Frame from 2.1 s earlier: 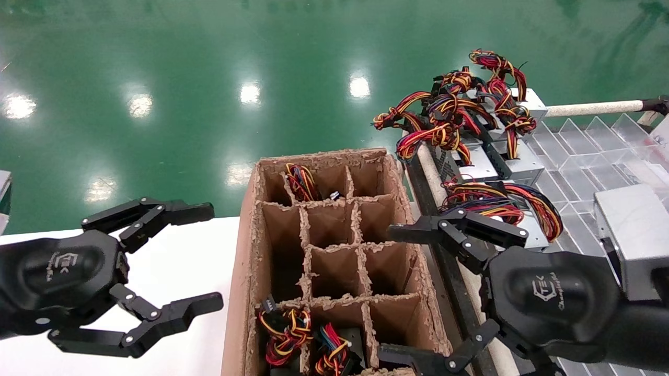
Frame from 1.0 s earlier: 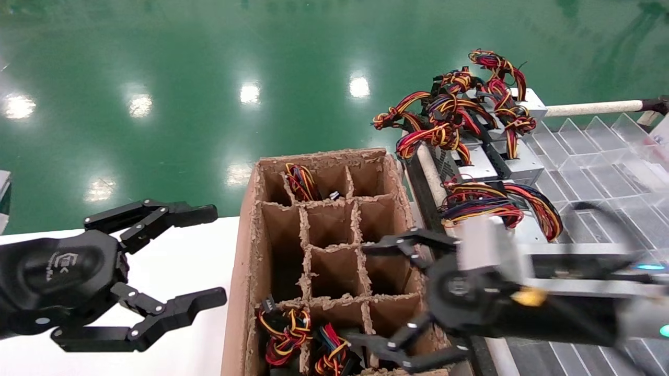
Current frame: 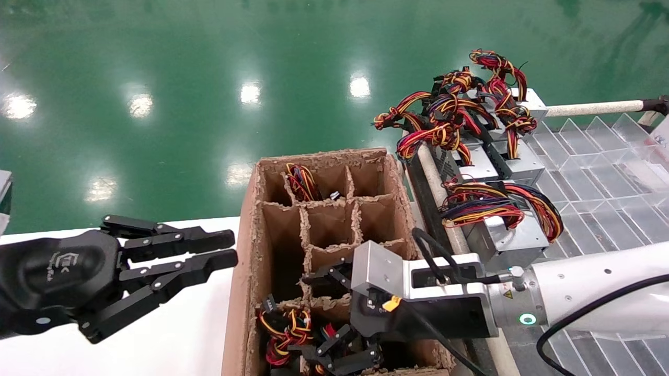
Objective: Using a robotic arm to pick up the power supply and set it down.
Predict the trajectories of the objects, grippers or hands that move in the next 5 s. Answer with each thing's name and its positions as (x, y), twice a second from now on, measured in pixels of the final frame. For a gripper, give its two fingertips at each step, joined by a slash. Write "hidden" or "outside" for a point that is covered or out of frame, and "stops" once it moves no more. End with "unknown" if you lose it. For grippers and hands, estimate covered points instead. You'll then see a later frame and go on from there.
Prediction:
grey power supply with coloured cables: (286, 349) (286, 349) (286, 349) (292, 343) (318, 265) (344, 187) (383, 121) (472, 103) (546, 111) (619, 119) (582, 145)
robot's right gripper: (307, 361)/(316, 301) (306, 356)/(313, 313) (305, 348)/(308, 330) (306, 329)/(307, 323) (295, 271)/(295, 266) (322, 154)/(322, 148) outside outside outside outside (641, 51)/(643, 47)

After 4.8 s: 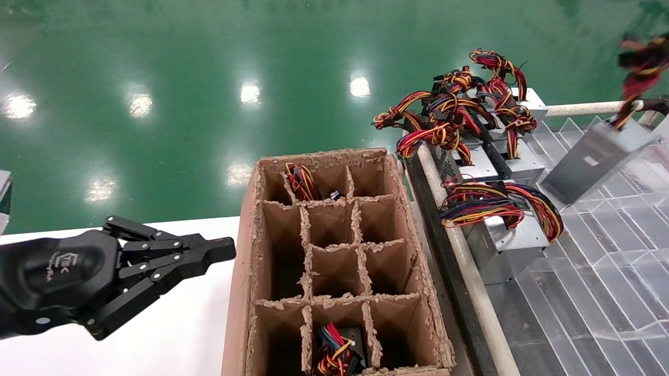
grey power supply with coloured cables: (600, 148) (554, 139) (548, 122) (544, 123) (548, 124) (553, 126) (549, 128) (539, 136) stops
robot's right gripper: outside (599, 56)/(601, 53) (568, 37)/(570, 34) (561, 65)/(562, 62) (590, 63)/(591, 59) (601, 39)/(603, 36) (587, 41)/(589, 38) (556, 63)/(557, 60) (547, 72)/(548, 68) (538, 72)/(543, 62) (522, 65)/(540, 36)

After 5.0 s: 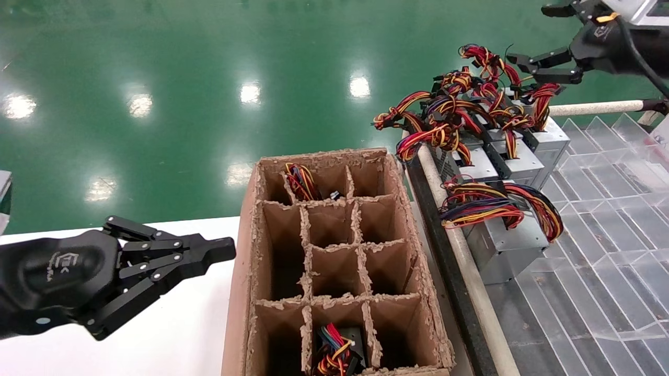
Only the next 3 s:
robot's left gripper: (234, 245)/(233, 241) (234, 245)/(233, 241) (234, 246)/(233, 240) (234, 258)/(230, 229) (227, 281)/(219, 214) (220, 293)/(212, 207) (219, 295)/(210, 206)
robot's right gripper: (522, 65)/(540, 36) (489, 87)/(517, 46) (455, 128)/(482, 82) (423, 205)/(442, 149) (405, 352)/(407, 258) outside/(405, 273) (406, 363)/(406, 265)

